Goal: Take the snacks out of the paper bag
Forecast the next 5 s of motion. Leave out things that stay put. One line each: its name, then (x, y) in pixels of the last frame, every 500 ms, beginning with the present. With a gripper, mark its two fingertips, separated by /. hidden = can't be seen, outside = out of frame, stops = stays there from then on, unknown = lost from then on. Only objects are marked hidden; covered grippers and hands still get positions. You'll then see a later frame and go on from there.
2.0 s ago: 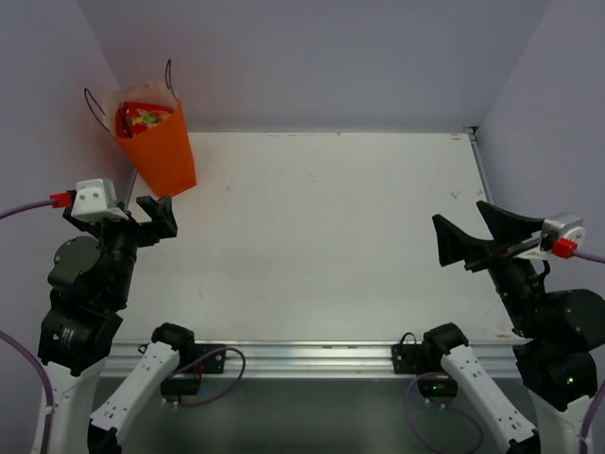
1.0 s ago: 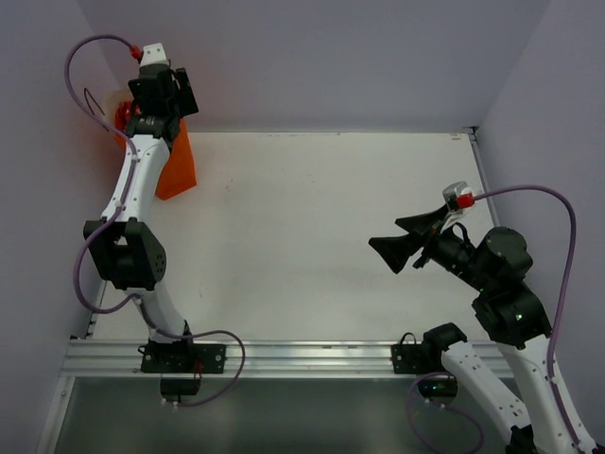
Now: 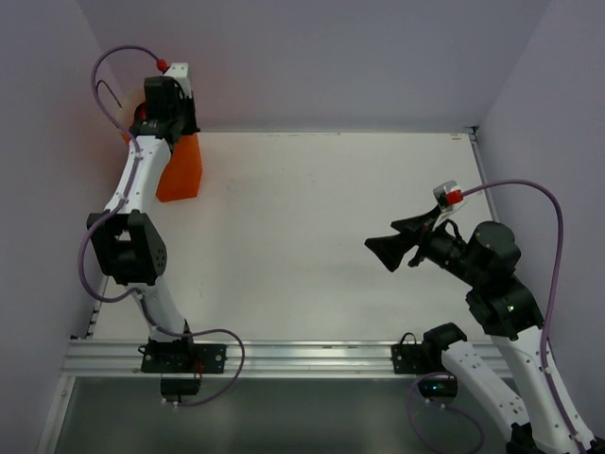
orange paper bag: (163, 144) (231, 172) (253, 185) (253, 185) (253, 185) (253, 186) (250, 190) (251, 209) stops
small red candy packet: hidden hidden (257, 170) (257, 170) (257, 170) (257, 172) (258, 189) (262, 214) stops
large red snack bag: (143, 115) hidden hidden (238, 166) (238, 166) (238, 167) (239, 174) (242, 188) stops
robot's left gripper: (196, 121)/(196, 121) (271, 182)/(271, 182) (253, 162)/(286, 175) (185, 146)/(215, 148) (206, 153)/(220, 154) (218, 154)/(218, 154) (220, 153)/(220, 153) (231, 172)/(231, 172) stops
robot's right gripper: (367, 240)/(391, 223) (369, 240)/(394, 223) (372, 240)/(397, 223) (372, 240)/(397, 223) (372, 241)/(397, 222) (365, 230)/(387, 205) (286, 186)/(310, 158) (235, 201)/(264, 187) (237, 203)/(267, 201) (240, 211)/(260, 213) (253, 210)/(253, 210)

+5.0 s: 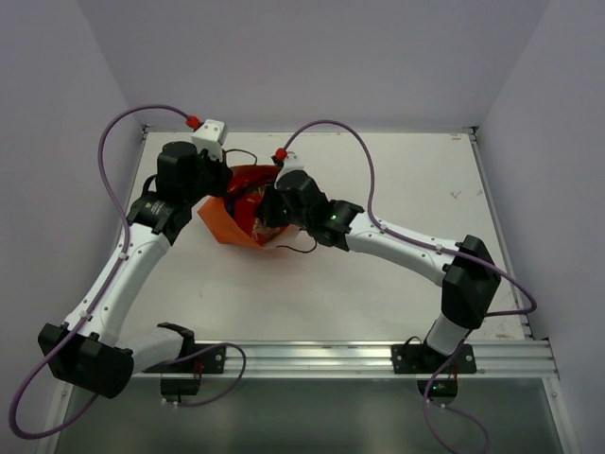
small red candy packet: (263, 212) (264, 206) (297, 165) (376, 162) (363, 200) (359, 194) stops
blue Burts crisp packet: (251, 206) (250, 202) (253, 197) (256, 198) (258, 202) (259, 203) (258, 206) (257, 207) (257, 207) (266, 198) (328, 163)
robot's right gripper: (255, 209)/(255, 209) (258, 201)/(258, 201) (305, 156)/(305, 156) (373, 167)/(373, 167) (338, 168)/(363, 170) (255, 183)/(280, 183) (248, 195)/(270, 201) (241, 190)/(264, 199) (253, 195)/(253, 195) (266, 179)/(266, 179) (345, 139)/(345, 139)

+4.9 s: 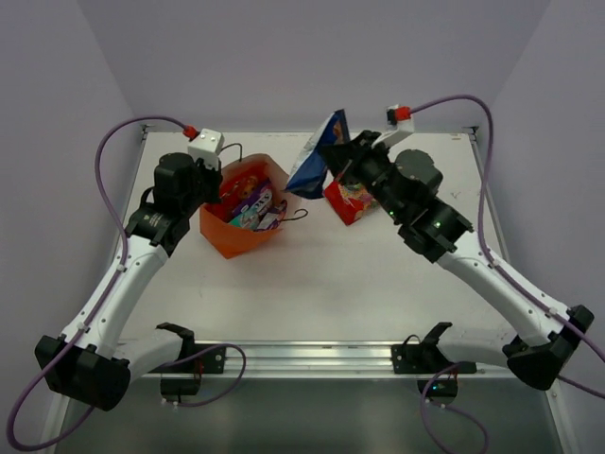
orange paper bag: (249, 205) (249, 205) (252, 205) (255, 211) (257, 220) (259, 225) (262, 229) (259, 227) (259, 227) (259, 226) (257, 221)
blue Burts crisp packet: (319, 156) (399, 216) (388, 229) stops
teal snack packet: (246, 220) (246, 220) (249, 220) (252, 226) (248, 236) (246, 240) stops
purple Fox's candy packet: (253, 201) (253, 201) (258, 202) (266, 208) (268, 218) hidden hidden hidden hidden hidden hidden
large red snack bag: (237, 194) (237, 194) (243, 191) (251, 197) (256, 203) (257, 209) stops
purple and white candy packet: (271, 218) (271, 218) (273, 220) (276, 228) hidden (263, 249) (266, 251) (265, 250) (265, 250) (265, 250) (269, 246)
robot's left gripper: (220, 177)/(220, 177) (219, 175)/(219, 175) (225, 170)/(225, 170) (236, 177)/(236, 177) (243, 183)/(243, 183) (243, 191)/(243, 191) stops
robot's right gripper: (322, 145)/(322, 145) (405, 200)/(405, 200) (358, 188)/(378, 190) (277, 208)/(287, 196) (243, 262)/(250, 248) (258, 243)/(267, 228) (256, 235)/(266, 218) (252, 243)/(264, 219) (254, 245)/(261, 229) (252, 234)/(253, 230) (255, 231)/(255, 231)

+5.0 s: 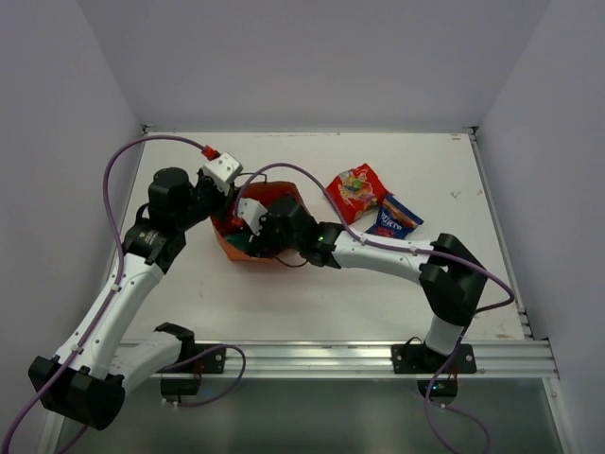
orange paper bag: (257, 221) (254, 225) (252, 223) (238, 215) (240, 215) (243, 217) (245, 218) (247, 219) stops
teal snack packet: (246, 240) (249, 232) (263, 200) (326, 166) (316, 251) stops
purple Fox's candy packet: hidden hidden (262, 228) (247, 221) (248, 223) (251, 225) (253, 228) hidden hidden hidden hidden
large red snack bag: (255, 212) (252, 215) (243, 221) (231, 211) (236, 213) (240, 215) (242, 218) (244, 219) (247, 219) stops
purple and white candy packet: (269, 246) (283, 243) (278, 236) (261, 232) (254, 240) (255, 243) (254, 246) (254, 247) (256, 247) stops
robot's left gripper: (241, 191)/(241, 191) (236, 191)/(236, 191) (218, 185)/(218, 185) (201, 175)/(201, 175) (213, 173)/(213, 173) (222, 183)/(222, 183) (227, 185)/(227, 185) (231, 187)/(231, 187) stops
robot's right gripper: (255, 230)/(255, 230) (255, 206)/(255, 206) (278, 182)/(278, 182) (360, 140)/(360, 140) (327, 239)/(327, 239) (312, 207)/(328, 196) (264, 217)/(267, 196) (257, 246)/(255, 228) (261, 233)/(259, 210) (264, 227)/(263, 214) (265, 218)/(265, 218)

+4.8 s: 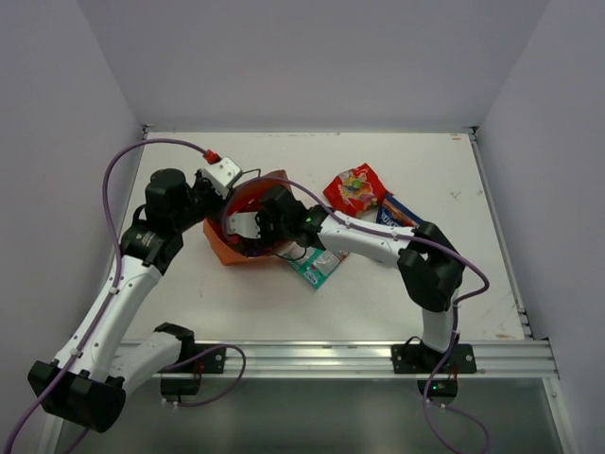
orange paper bag: (251, 219) (249, 218) (246, 217) (244, 217) (245, 215) (247, 216) (249, 217) (251, 218) (249, 219) (240, 213) (235, 211)
purple Fox's candy packet: hidden hidden (328, 156) hidden hidden (420, 197) stops
large red snack bag: (248, 219) (252, 222) (254, 223) (252, 222) (253, 223) (253, 229) (252, 232) (254, 233) (260, 226) (305, 171) (366, 120)
purple and white candy packet: (257, 247) (264, 240) (266, 234) (265, 233) (265, 233) (261, 242) (259, 244) (259, 245) (259, 247) (264, 227) hidden
robot's left gripper: (235, 192)/(235, 192) (225, 188)/(225, 188) (215, 183)/(215, 183) (211, 183)/(211, 183) (215, 183)/(215, 183) (228, 183)/(228, 183) (234, 186)/(234, 186) (234, 186)/(234, 186) (227, 183)/(227, 183) (212, 180)/(212, 180) (209, 181)/(209, 181)
robot's right gripper: (263, 223)/(263, 223) (266, 196)/(266, 196) (364, 128)/(364, 128) (434, 160)/(434, 160) (379, 163)/(408, 153) (280, 210)/(288, 174) (267, 236)/(267, 203) (260, 218)/(260, 217) (269, 202)/(269, 202) (309, 138)/(309, 138) (397, 69)/(397, 69)

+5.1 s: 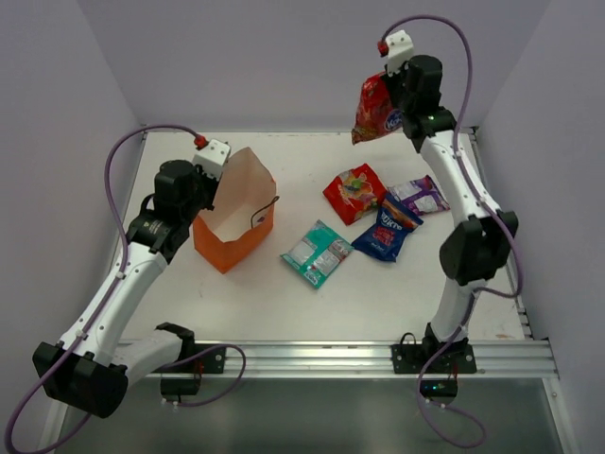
orange paper bag: (234, 211) (237, 212) (242, 214) (240, 224) (244, 231) (245, 229) (248, 225) (254, 228) (259, 237) stops
large red snack bag: (379, 110) (381, 142) (382, 153) stops
purple and white candy packet: hidden (263, 227) (257, 235) (242, 246) (237, 245) (238, 243) (252, 232) (252, 233) hidden hidden hidden
robot's left gripper: (209, 181)/(209, 181) (211, 181)/(211, 181) (213, 180)/(213, 180) (222, 186)/(222, 186) (233, 204)/(233, 204) (235, 205)/(235, 205) (235, 210)/(235, 210) (238, 213)/(238, 213) (242, 218)/(242, 218) stops
robot's right gripper: (398, 74)/(398, 74) (389, 136)/(412, 128) (312, 148)/(342, 118) (253, 261)/(259, 228) (246, 270)/(250, 240) (237, 254)/(241, 224) (247, 262)/(249, 234) (255, 254)/(258, 227) (260, 255)/(259, 227) (254, 249)/(252, 234) (256, 239)/(256, 239)

